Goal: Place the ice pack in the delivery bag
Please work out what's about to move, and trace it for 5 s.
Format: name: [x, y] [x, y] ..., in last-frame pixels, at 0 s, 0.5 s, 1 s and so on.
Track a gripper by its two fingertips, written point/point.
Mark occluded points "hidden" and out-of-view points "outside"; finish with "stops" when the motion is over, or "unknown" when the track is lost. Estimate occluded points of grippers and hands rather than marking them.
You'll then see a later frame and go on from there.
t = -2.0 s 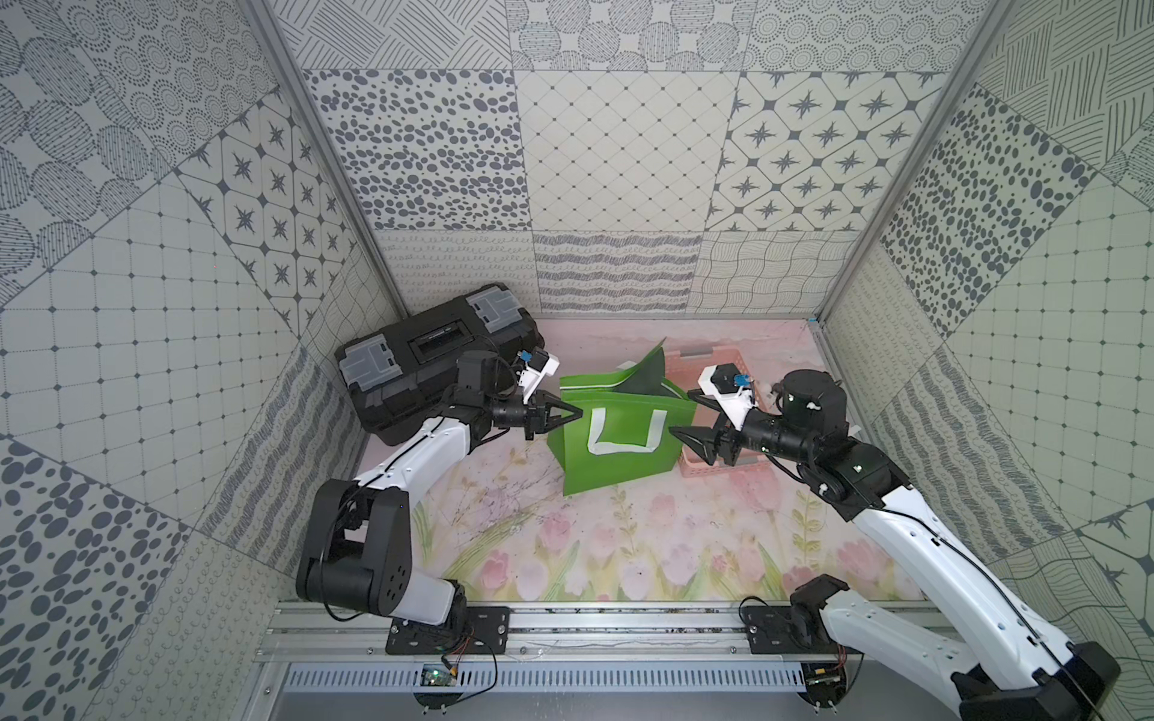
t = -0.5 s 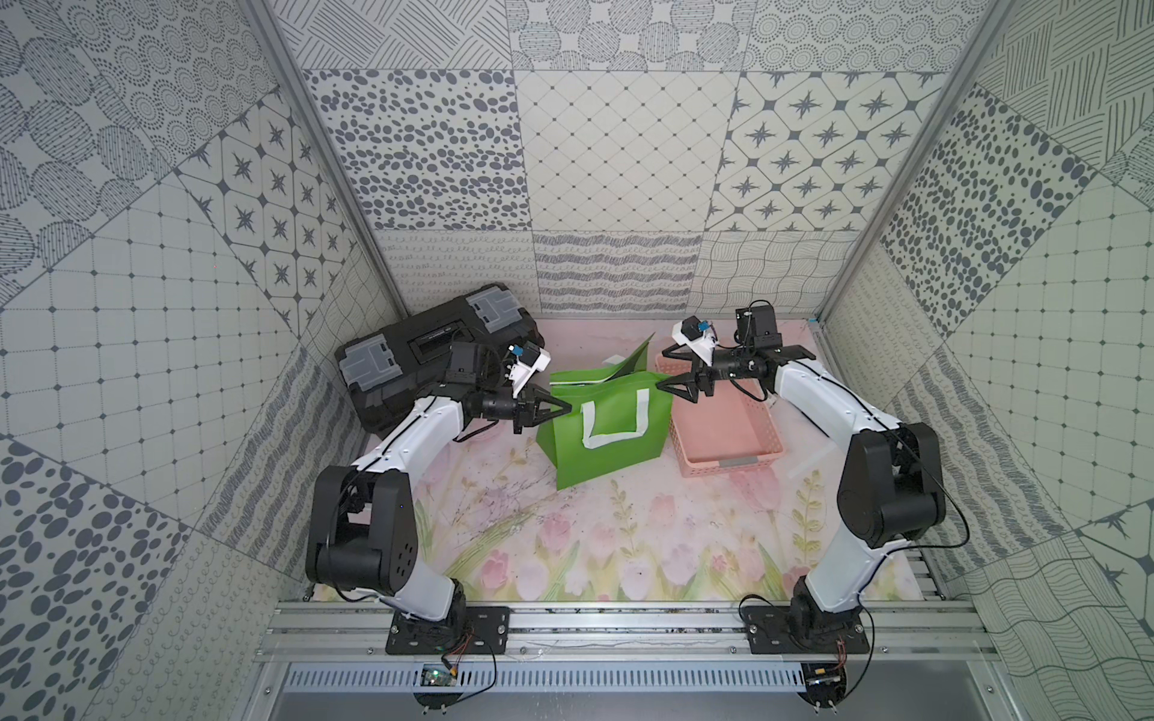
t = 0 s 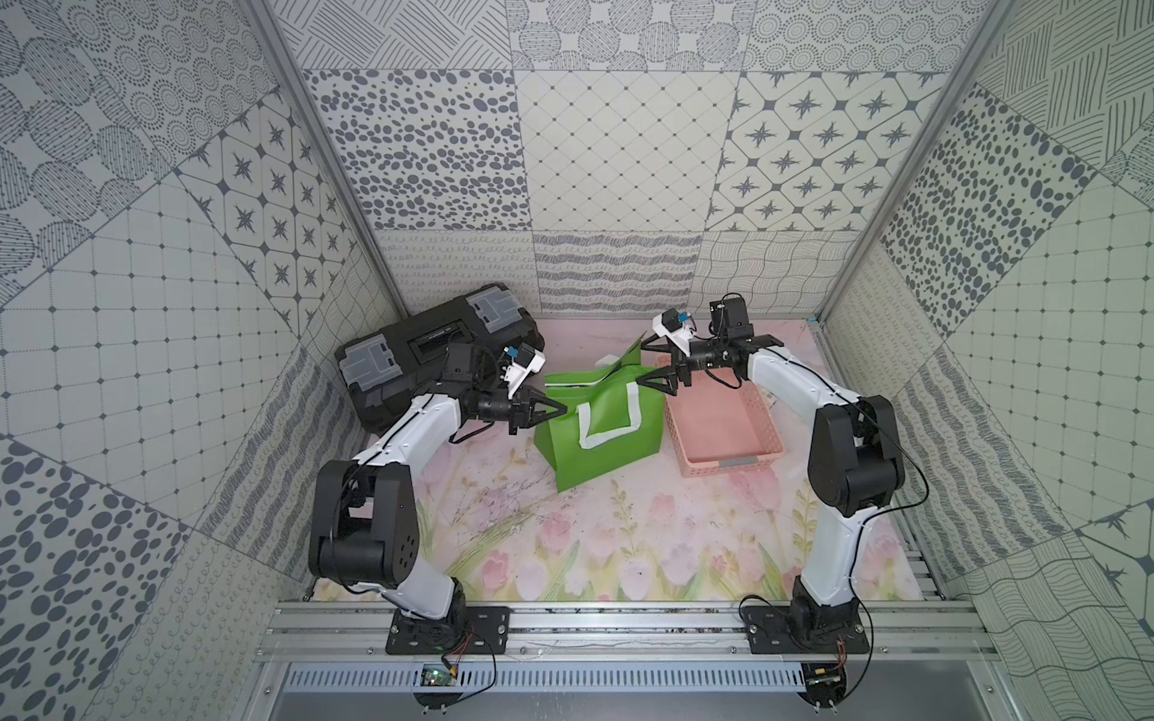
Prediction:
left gripper: [568, 406]/[568, 411] [559, 404]/[559, 409] [553, 405]/[553, 409] [554, 408]/[554, 412] [557, 411]/[557, 414] [546, 392]/[554, 410] [577, 331]/[594, 350] [594, 337]/[610, 351] [605, 361]/[618, 370] [613, 382]/[624, 388] [614, 391]/[625, 398]
right gripper: [640, 346]/[635, 380] [636, 349]/[621, 385] [645, 379]/[629, 412] [652, 397]/[636, 422] [644, 408]/[640, 416] stops

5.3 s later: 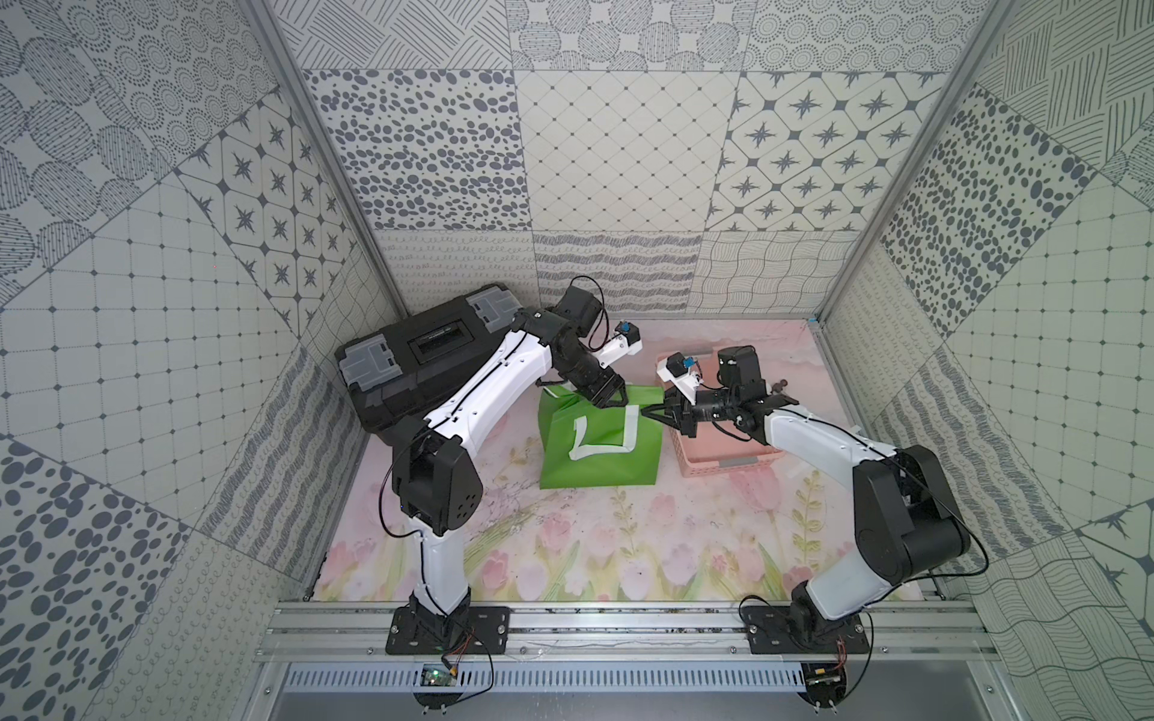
left gripper: [615, 397]/[626, 404] [614, 398]/[625, 404] [613, 398]/[624, 404] [591, 383]/[606, 393] [547, 396]/[567, 416] [531, 399]/[553, 428] [539, 381]/[559, 413] [546, 378]/[563, 399] [555, 395]/[555, 400] stops
right gripper: [642, 411]/[640, 415] [642, 391]/[638, 405] [640, 380]/[636, 397] [635, 391]/[635, 397] [635, 391]/[635, 397] [635, 391]/[635, 397] [635, 391]/[635, 396] [635, 389]/[635, 395] [638, 388]/[637, 395] [660, 330]/[646, 351] [614, 334]/[604, 350]

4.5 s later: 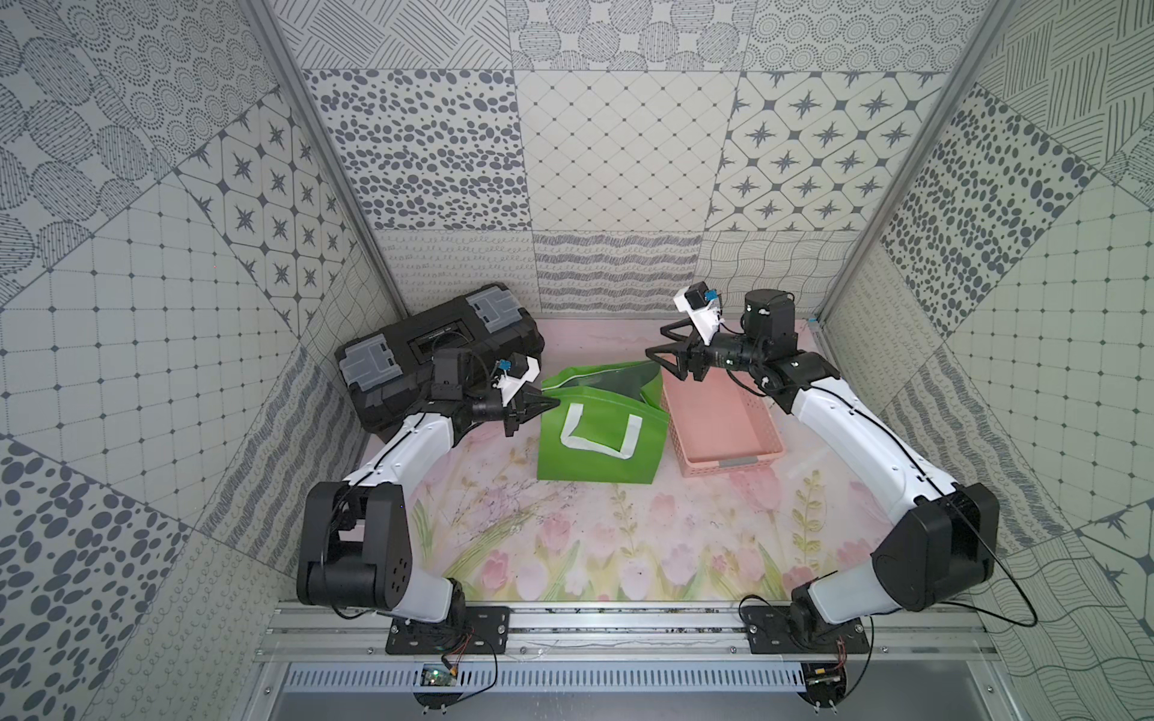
right gripper: [660, 330]/[646, 351] [614, 334]/[604, 350] [586, 345]/[579, 357] [585, 365]/[578, 374] [583, 380]/[578, 387] [591, 368]/[584, 387] [651, 371]/[638, 408] [670, 397]/[653, 438] [655, 403]/[642, 440] [653, 392]/[646, 428] [655, 382]/[646, 418]

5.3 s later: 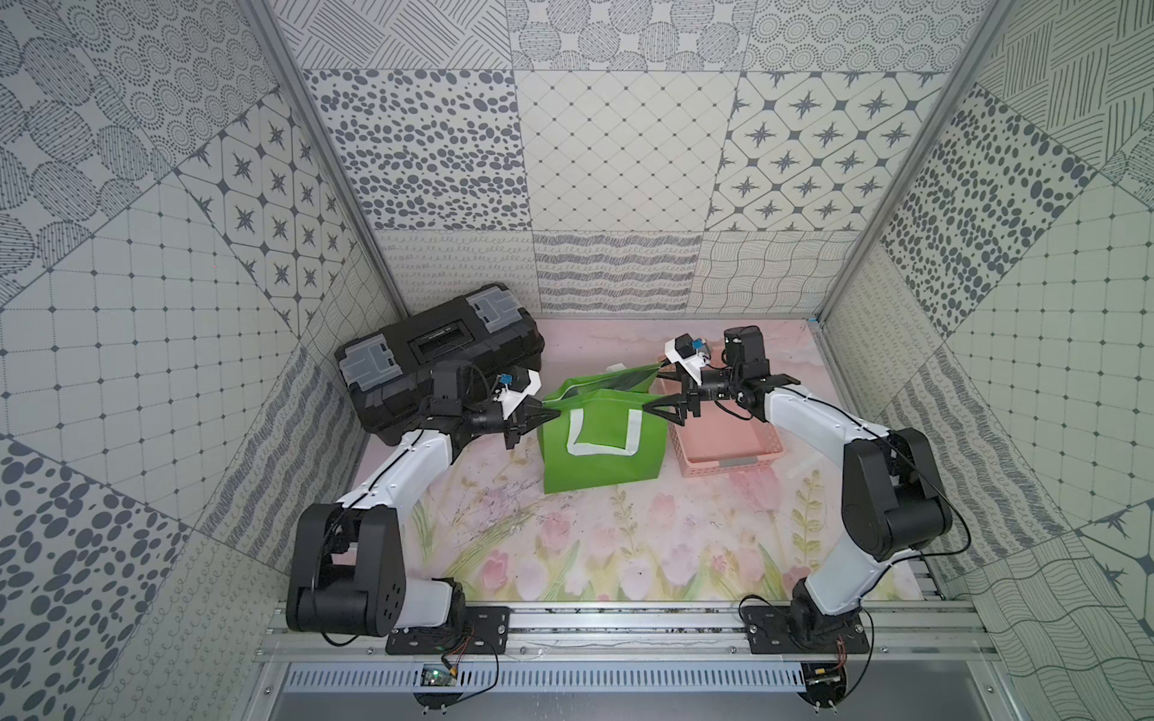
left gripper: [561, 411]/[561, 415] [557, 413]/[557, 417] [553, 413]/[553, 420] [540, 393]/[552, 420] [588, 335]/[603, 344] [607, 336]/[622, 338] [605, 368]/[618, 370] [606, 391]/[620, 395] [611, 400]/[626, 405] stops
right gripper: [655, 375]/[642, 407] [648, 413]/[637, 427] [638, 422]/[637, 425] [640, 418]/[638, 422] [642, 418]/[640, 422] [642, 418]/[640, 422] [642, 418]/[640, 422] [642, 417]/[640, 422] [645, 414]/[640, 422] [649, 404]/[640, 423] [642, 394]/[639, 421]

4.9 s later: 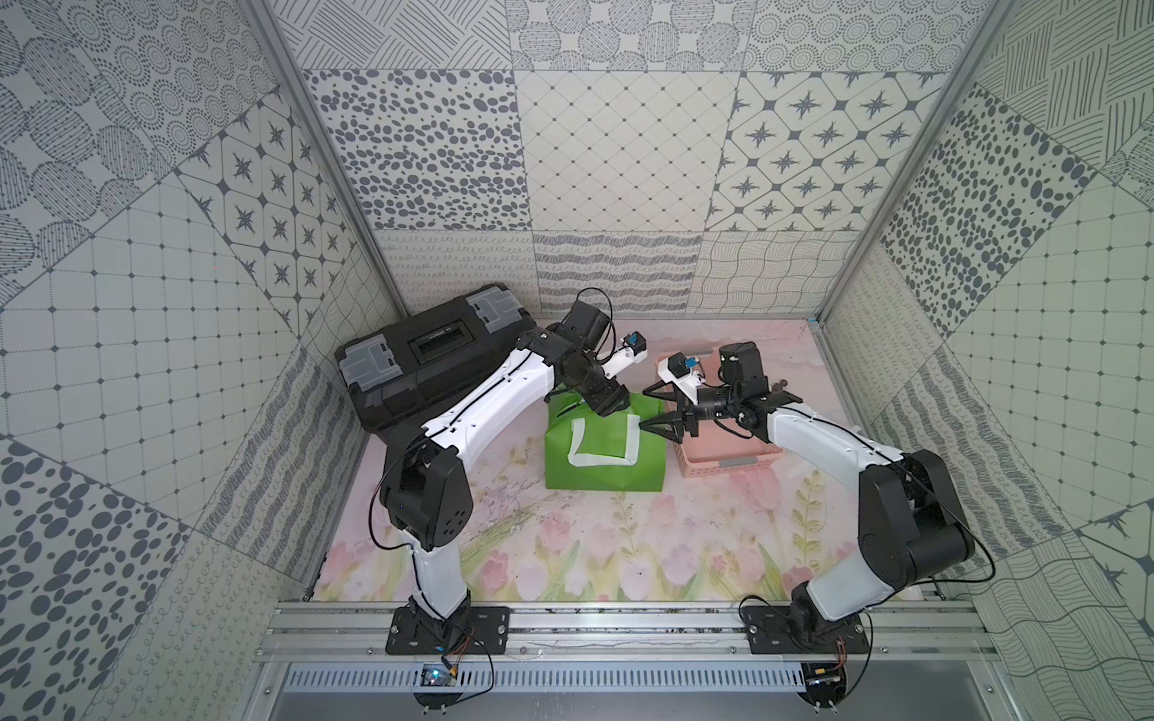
green delivery bag: [606, 440] [606, 438] [616, 430] [617, 429] [618, 429] [618, 428] [623, 432] [631, 434] stops
left gripper: [617, 400]/[629, 406] [615, 398]/[629, 402] [557, 376]/[575, 392] [546, 406]/[566, 436] [557, 388]/[576, 422] [565, 385]/[582, 408] [576, 402]/[580, 410] [585, 410]/[585, 414] [588, 409]/[588, 413] [585, 404]/[586, 415] [575, 384]/[586, 417]
right gripper: [642, 391]/[640, 425] [642, 400]/[637, 409] [650, 398]/[648, 404] [651, 398]/[649, 404] [654, 398]/[652, 404] [656, 398]/[654, 402] [662, 395]/[660, 401] [661, 353]/[650, 377] [632, 364]/[621, 390] [629, 377]/[622, 397] [629, 377]/[624, 397]

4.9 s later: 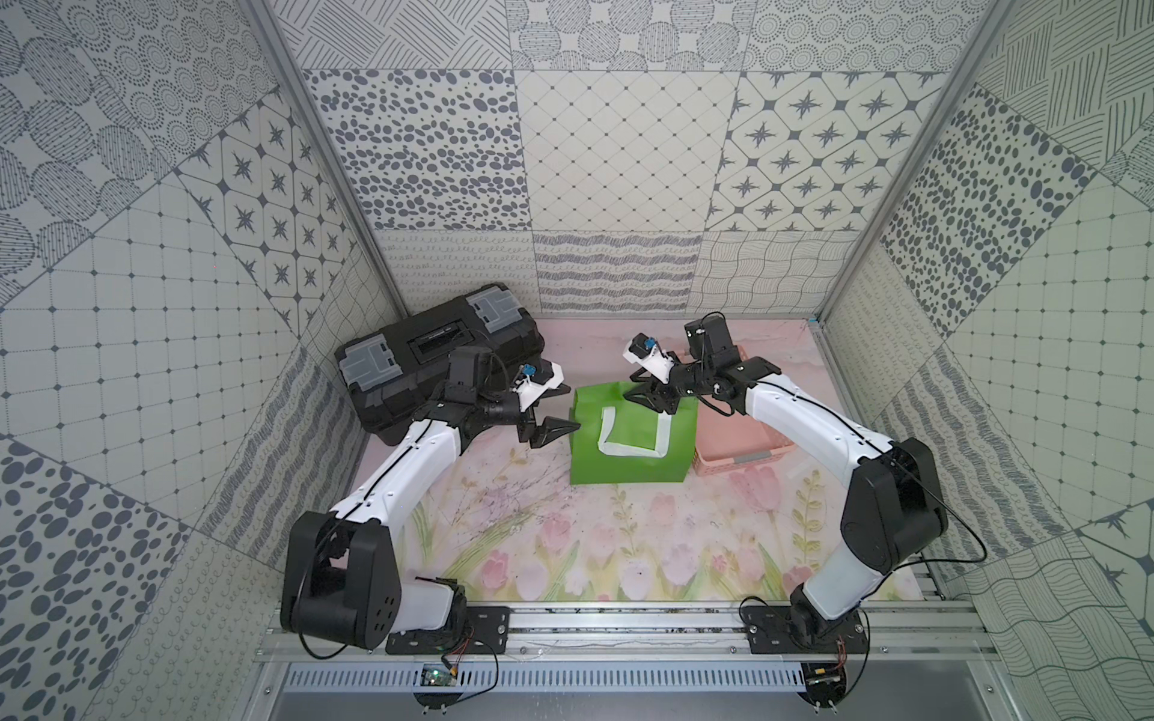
green delivery bag: [633, 433] [633, 433] [632, 433] [630, 434] [623, 412] [601, 394] [570, 386] [546, 391] stops
left gripper: [572, 389]/[581, 425] [590, 362]/[606, 386] [596, 379]/[606, 392] [600, 392]/[604, 398] [593, 375]/[595, 380] [572, 359]/[574, 365] [545, 354]/[548, 359] [517, 364]/[530, 371] [495, 426]/[505, 430] [492, 443]/[502, 444] [499, 441]/[511, 442]
right gripper: [629, 377]/[624, 397] [629, 377]/[624, 397] [648, 373]/[640, 397] [671, 381]/[660, 402] [663, 368]/[657, 378] [680, 347]/[673, 350] [712, 337]/[700, 338] [743, 355]/[730, 357] [761, 411]/[748, 412] [751, 422]/[738, 420] [746, 416]/[733, 412]

